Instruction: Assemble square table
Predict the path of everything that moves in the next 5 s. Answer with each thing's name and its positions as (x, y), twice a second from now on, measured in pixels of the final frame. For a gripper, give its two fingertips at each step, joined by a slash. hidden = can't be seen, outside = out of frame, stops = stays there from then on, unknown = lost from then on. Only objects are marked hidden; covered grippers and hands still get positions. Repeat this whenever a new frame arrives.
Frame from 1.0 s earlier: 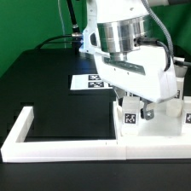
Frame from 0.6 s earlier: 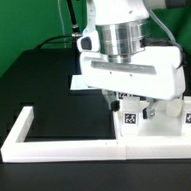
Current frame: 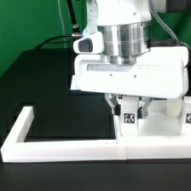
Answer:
gripper: (118, 114)/(143, 117) (126, 114)/(134, 119) (129, 114)/(126, 120) (133, 109)/(143, 119) (121, 111)/(148, 117) (125, 113)/(141, 116) (130, 112)/(134, 118) (136, 113)/(133, 120) (133, 112)/(151, 123) (121, 112)/(155, 115) (126, 113)/(141, 116)

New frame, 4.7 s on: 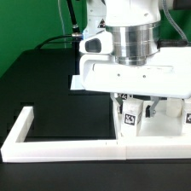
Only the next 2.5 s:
gripper: (126, 113)/(147, 116) (127, 113)/(140, 117) (135, 113)/(137, 121) (136, 113)/(133, 122) (145, 97)/(140, 112) (158, 67)/(157, 80)

